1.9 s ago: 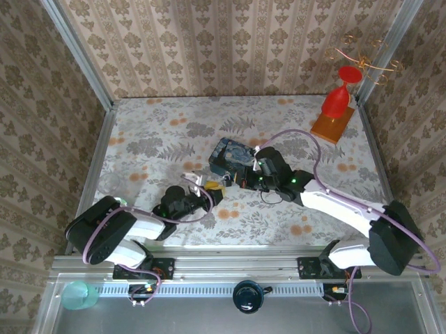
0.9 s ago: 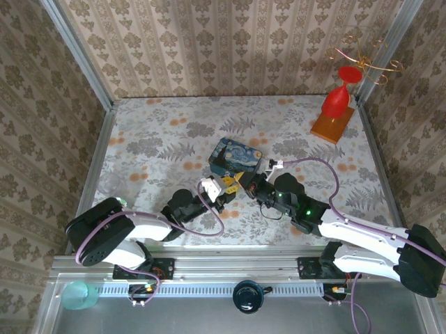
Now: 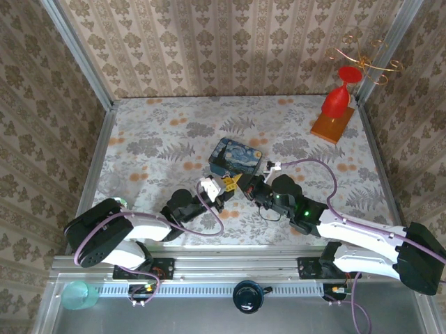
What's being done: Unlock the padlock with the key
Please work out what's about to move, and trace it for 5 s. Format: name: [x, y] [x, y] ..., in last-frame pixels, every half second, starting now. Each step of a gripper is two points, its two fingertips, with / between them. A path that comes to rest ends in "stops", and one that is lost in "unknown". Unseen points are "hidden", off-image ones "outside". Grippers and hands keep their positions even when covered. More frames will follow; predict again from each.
small metal key: [231, 178] [229, 177] [229, 174] [230, 178] [230, 181] [230, 181] [229, 180] [229, 177] [229, 170] stops
robot's left gripper: [236, 181]/[237, 182] [229, 179]/[230, 179] [224, 176]/[224, 176] [228, 180]/[228, 180] [230, 183]/[230, 183] [231, 183]/[231, 184] [231, 183]/[231, 183] [208, 161]/[217, 169] [220, 163]/[225, 166] [229, 161]/[230, 162] [231, 160]/[231, 160]
robot's right gripper: [235, 179]/[235, 179] [236, 178]/[239, 182] [236, 172]/[242, 176] [233, 181]/[238, 184] [233, 183]/[237, 185] [234, 184]/[237, 186] [235, 185]/[235, 185] [244, 175]/[245, 175] [235, 172]/[235, 172] stops

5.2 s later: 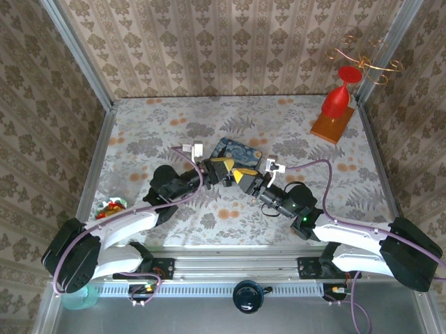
small metal key: [232, 168] [232, 169] [226, 167] [230, 169] [233, 169] [235, 169] [236, 169] [239, 168] [248, 175] [254, 178] [255, 179]
robot's left gripper: [232, 161]/[233, 162] [231, 161]/[232, 161] [222, 157]/[223, 158] [227, 163]/[228, 164] [234, 160]/[235, 160] [238, 161]/[238, 161] [238, 162]/[238, 163] [227, 157]/[234, 161] [216, 176]/[229, 179] [222, 175]/[236, 180] [226, 172]/[241, 177]
robot's right gripper: [236, 171]/[236, 171] [235, 174]/[240, 170] [247, 173]/[256, 170] [239, 174]/[245, 173] [235, 174]/[237, 172] [235, 173]/[236, 171] [235, 173]/[235, 172] [240, 172]/[240, 172] [253, 181]/[253, 181] [257, 183]/[258, 183] [259, 184]/[260, 184]

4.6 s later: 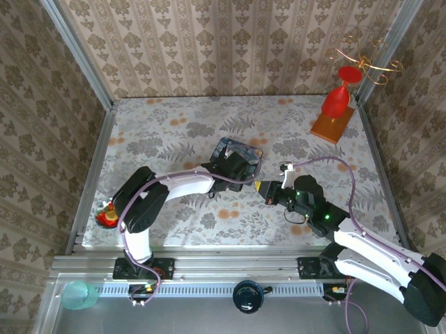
small black padlock: hidden hidden hidden hidden hidden hidden [231, 175] [232, 173] [233, 171] [234, 169] [235, 167]
small metal key: [254, 178] [255, 179] [256, 180] [256, 181] [254, 183] [247, 188] [239, 190] [239, 187] [240, 185] [241, 183] [242, 181]
robot's left gripper: [223, 175]/[238, 180] [223, 175]/[238, 179] [224, 175]/[235, 178] [232, 175]/[238, 177] [233, 177]/[236, 178] [232, 180]/[234, 181] [233, 183]/[235, 183] [234, 183]/[235, 183] [235, 182]/[236, 181] [236, 179]/[237, 178] [238, 177]/[239, 176]
robot's right gripper: [258, 183]/[258, 183] [259, 184]/[260, 184] [259, 185]/[260, 185] [259, 186]/[259, 186] [258, 188]/[259, 188] [250, 195]/[250, 195] [239, 195]/[240, 195] [243, 191]/[243, 192] [243, 191]/[243, 192] [244, 188]/[244, 188] [245, 185]/[245, 185]

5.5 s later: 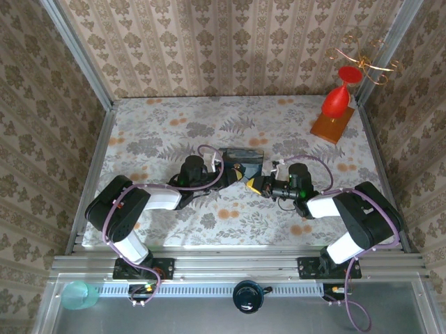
blue patterned tin box: [241, 164] [241, 163] [241, 164] [239, 166] [234, 167] [231, 168] [229, 169] [228, 168] [225, 167] [223, 164] [221, 164]
small black padlock: [237, 166] [238, 166] [237, 166] [237, 170] [232, 172] [229, 171] [227, 170] [225, 170] [222, 172] [220, 175] hidden
small metal key: [245, 179] [247, 177] [243, 176] [241, 178] [236, 180] [233, 179] [231, 179] [230, 178] [226, 180] [223, 184] hidden
robot's left gripper: [240, 176]/[242, 176] [242, 175]/[243, 175] [243, 175]/[244, 175] [240, 180]/[242, 180] [234, 181]/[235, 180] [231, 178]/[233, 178] [230, 181]/[232, 180] [230, 181]/[231, 180] [225, 179]/[227, 179] [215, 184]/[217, 184] [211, 186]/[218, 185]
robot's right gripper: [249, 183]/[249, 183] [250, 180]/[250, 180] [247, 179]/[247, 180] [245, 177]/[248, 180] [240, 194]/[246, 188] [237, 193]/[242, 186] [232, 189]/[238, 183] [231, 186]/[233, 184] [227, 187]/[228, 186] [226, 191]/[234, 189] [230, 189]/[238, 188]

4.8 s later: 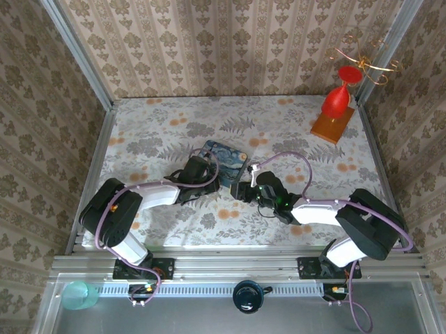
blue patterned tin box: [221, 164] [221, 164] [221, 160] [222, 158] [222, 158] [222, 158] [223, 158] [225, 156] [227, 154] stops
small black padlock: hidden [215, 186] [217, 184] [218, 182] [219, 181] [217, 180] hidden hidden [235, 167] [236, 166] [239, 163]
small metal key: hidden [218, 194] [219, 194] [219, 193] [218, 193] [217, 193] hidden hidden [233, 175] [233, 173] [236, 170]
robot's left gripper: [215, 184]/[217, 184] [197, 175]/[209, 175] [187, 156]/[201, 156] [197, 160]/[211, 159] [197, 160]/[210, 158] [195, 159]/[209, 157] [196, 160]/[210, 157] [201, 164]/[215, 161] [206, 166]/[220, 163] stops
robot's right gripper: [231, 186]/[239, 185] [224, 193]/[232, 192] [218, 185]/[228, 183] [224, 180]/[234, 179] [216, 184]/[224, 183] [218, 183]/[221, 183] [224, 182]/[225, 181] [233, 177]/[234, 177] [238, 172]/[239, 172] [239, 170]/[239, 170] [242, 168]/[242, 168]

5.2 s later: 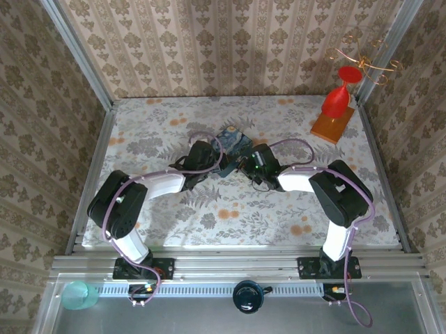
blue patterned tin box: [230, 151] [236, 149] [239, 148] [241, 147] [242, 147] [242, 147] [244, 147] [244, 146] [244, 146] stops
small black padlock: [240, 161] [247, 159] [250, 159] [252, 158] [253, 158] [254, 158] [256, 157] [256, 156] [265, 155] [269, 169] [260, 187]
small metal key: [238, 168] [244, 167] [248, 166] [251, 165] [251, 165] [251, 165] [254, 164] [254, 163] [262, 161] [266, 175] [258, 194]
robot's left gripper: [209, 162]/[223, 159] [211, 155]/[225, 152] [212, 153]/[226, 150] [213, 152]/[227, 149] [213, 152]/[227, 149] [214, 152]/[228, 149] [215, 152]/[229, 149] [216, 152]/[230, 150] [216, 152]/[230, 150] [214, 155]/[230, 155] [184, 179]/[201, 182]
robot's right gripper: [243, 167]/[243, 167] [249, 165]/[250, 166] [253, 164]/[253, 165] [255, 162]/[256, 163] [256, 162]/[256, 162] [257, 161]/[257, 161] [259, 161]/[259, 162] [258, 160]/[258, 160] [266, 158]/[266, 158] [270, 171]/[270, 172] [260, 191]/[261, 192]

